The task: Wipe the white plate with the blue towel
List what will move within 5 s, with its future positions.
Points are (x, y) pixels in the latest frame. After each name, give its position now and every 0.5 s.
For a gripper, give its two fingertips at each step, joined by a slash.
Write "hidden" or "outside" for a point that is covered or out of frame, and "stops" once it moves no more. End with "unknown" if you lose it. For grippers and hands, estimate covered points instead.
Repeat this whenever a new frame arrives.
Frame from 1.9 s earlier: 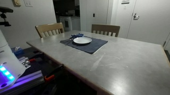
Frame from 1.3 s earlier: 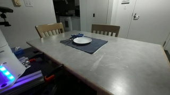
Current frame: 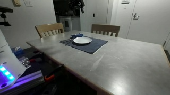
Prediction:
gripper: (83, 13)/(76, 14) (84, 17)/(78, 17) (84, 18)/(78, 18) (83, 20)/(77, 19) (84, 23)/(79, 22) (83, 27)/(79, 25) (81, 32)/(78, 30) (80, 33)/(77, 30) (80, 34)/(78, 31) (79, 34)/(77, 32) (79, 35)/(77, 33)

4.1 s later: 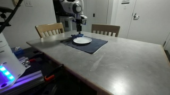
blue towel: (77, 36) (77, 36) (77, 36) (77, 36) (77, 36) (78, 35) (78, 33) (79, 30) (79, 25) (78, 25) (77, 30)
gripper: (80, 34)/(78, 32) (79, 35)/(77, 32) (79, 35)/(77, 33) (79, 36)/(77, 34) (79, 36)/(78, 35) (79, 36)/(78, 35) (79, 33)/(78, 32) (79, 27)/(79, 27) (79, 22)/(79, 22) (78, 22)/(78, 21) (77, 28)/(77, 28)

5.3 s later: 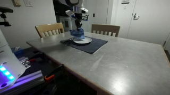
blue towel: (78, 33) (77, 37) (76, 39) (76, 40) (77, 41) (78, 41) (80, 41) (82, 41) (83, 40) (83, 39) (82, 37)
gripper: (78, 31)/(78, 30) (78, 35)/(78, 34) (76, 37)/(76, 37) (77, 39)/(77, 39) (78, 41)/(78, 41) (79, 42)/(79, 42) (81, 42)/(81, 42) (83, 43)/(83, 42) (85, 42)/(85, 42) (86, 40)/(86, 40) (85, 38)/(85, 38)

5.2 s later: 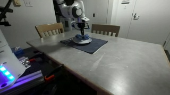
blue towel: (82, 37) (78, 37) (76, 39) (77, 40) (77, 41) (79, 41) (82, 40) (83, 38) (81, 37) (78, 37) (77, 39)
gripper: (83, 38)/(83, 38) (79, 38)/(79, 38) (77, 40)/(77, 40) (78, 42)/(78, 42) (79, 42)/(79, 42) (81, 43)/(81, 43) (84, 42)/(84, 42) (85, 40)/(85, 40) (82, 38)/(82, 38) (79, 39)/(79, 39) (77, 40)/(77, 40)

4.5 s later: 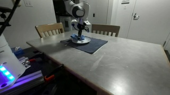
blue towel: (78, 37) (77, 39) (78, 40) (80, 39) (82, 39) (83, 39) (82, 39) (81, 38) (81, 38) (84, 38) (86, 38)
gripper: (79, 39)/(78, 39) (77, 41)/(77, 40) (79, 42)/(79, 42) (80, 42)/(80, 42) (83, 42)/(83, 41) (85, 40)/(85, 40) (81, 38)/(81, 38) (81, 39)/(81, 39) (82, 41)/(82, 41) (81, 42)/(81, 42) (88, 38)/(88, 38)

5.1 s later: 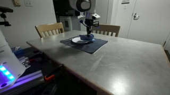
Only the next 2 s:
blue towel: (87, 38) (89, 40) (91, 43) (91, 44) (91, 45)
gripper: (88, 37)/(88, 37) (89, 36)/(89, 36) (93, 41)/(92, 40) (91, 43)/(89, 41) (95, 33)/(90, 31)

